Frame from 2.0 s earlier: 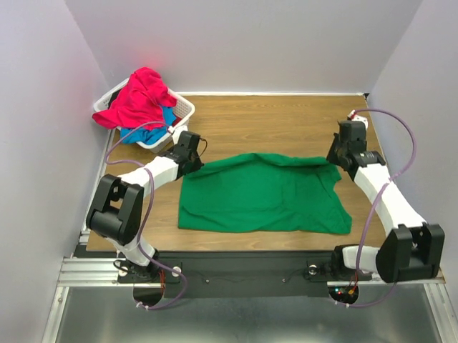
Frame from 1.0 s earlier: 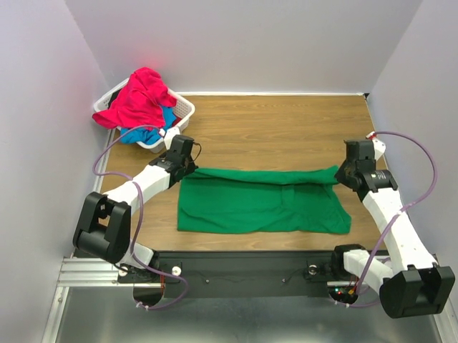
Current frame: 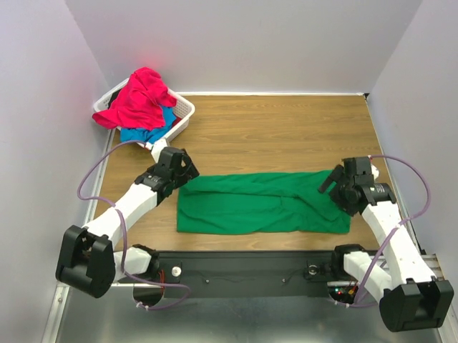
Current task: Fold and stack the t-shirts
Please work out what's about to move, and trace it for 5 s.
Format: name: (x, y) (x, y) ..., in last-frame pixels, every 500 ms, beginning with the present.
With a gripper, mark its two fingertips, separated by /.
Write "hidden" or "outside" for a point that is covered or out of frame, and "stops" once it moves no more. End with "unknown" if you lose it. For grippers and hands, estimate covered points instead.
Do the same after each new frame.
green t-shirt: (263, 203) (264, 195) (264, 183) (263, 171) (261, 167) (260, 166) (261, 167) (262, 167) (262, 169) (261, 174) (261, 177)
left gripper: (185, 151)/(179, 186) (205, 156)/(192, 194) (225, 178)/(209, 218) (234, 193)/(216, 234) (220, 190)/(203, 231) (207, 190)/(190, 230) (224, 212)/(217, 224) (228, 218)/(225, 224) (229, 222)/(226, 226) (231, 230)/(228, 235) (231, 235)/(228, 239)
right gripper: (320, 191)/(343, 211) (294, 166)/(317, 180) (272, 136)/(294, 145) (256, 115)/(276, 121) (260, 115)/(280, 118) (237, 192)/(255, 190) (235, 202)/(251, 201) (242, 206)/(258, 204) (261, 213)/(276, 214) (276, 222)/(292, 227) (285, 235)/(295, 240)

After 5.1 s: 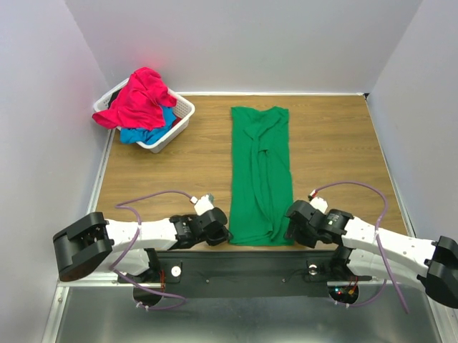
green t-shirt: (261, 177) (260, 177) (260, 156) (259, 151) stops
left gripper: (231, 235)/(228, 239) (231, 232)/(229, 236) (232, 183)/(229, 187) (233, 156)/(230, 159) (234, 147)/(231, 151) (225, 145)/(216, 164) (217, 144)/(201, 178) (205, 158)/(188, 197) (207, 159)/(190, 197) (216, 165)/(202, 193) (224, 174)/(216, 189)
right gripper: (286, 237)/(295, 242) (286, 231)/(290, 235) (286, 182)/(289, 186) (283, 156)/(286, 160) (285, 150)/(288, 154) (276, 154)/(283, 157) (267, 158)/(278, 160) (260, 145)/(267, 147) (265, 142)/(281, 145) (273, 159)/(289, 164) (277, 176)/(290, 182)

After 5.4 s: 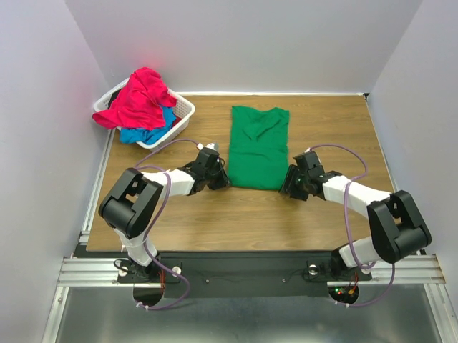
green t-shirt: (258, 149) (258, 150) (258, 156) (260, 163) (262, 159) (262, 154) (260, 152) (259, 151) (258, 151) (258, 151) (286, 142)
left gripper: (230, 182)/(228, 186) (230, 184)/(227, 188) (232, 193)/(229, 197) (238, 193)/(235, 197) (238, 169)/(235, 173) (234, 145)/(232, 150) (230, 136)/(228, 140) (225, 110)/(211, 137) (212, 137)/(193, 173) (199, 155)/(182, 193) (196, 161)/(179, 199)
right gripper: (281, 191)/(291, 197) (282, 190)/(289, 194) (286, 194)/(290, 197) (295, 190)/(298, 194) (297, 164)/(300, 168) (294, 137)/(297, 141) (287, 127)/(291, 130) (281, 127)/(296, 132) (278, 139)/(296, 143) (280, 143)/(287, 145) (309, 138)/(313, 140)

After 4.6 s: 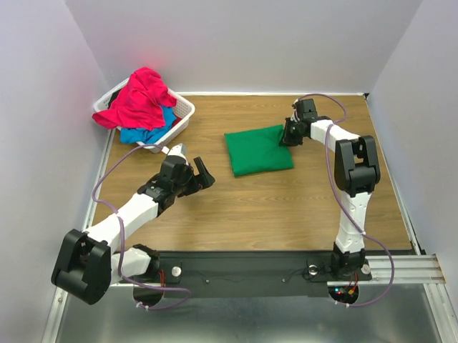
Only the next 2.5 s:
green t-shirt: (258, 151) (293, 140) (314, 136) (345, 140) stops
left gripper: (197, 158)/(180, 196) (196, 161)/(179, 200) (201, 159)/(182, 197) (206, 155)/(186, 191) (205, 154)/(186, 190) (195, 149)/(180, 188)
right gripper: (281, 143)/(285, 145) (316, 136)/(320, 139) (338, 134)/(342, 137) (369, 133)/(372, 135) (365, 133)/(381, 137) (318, 138)/(336, 141)

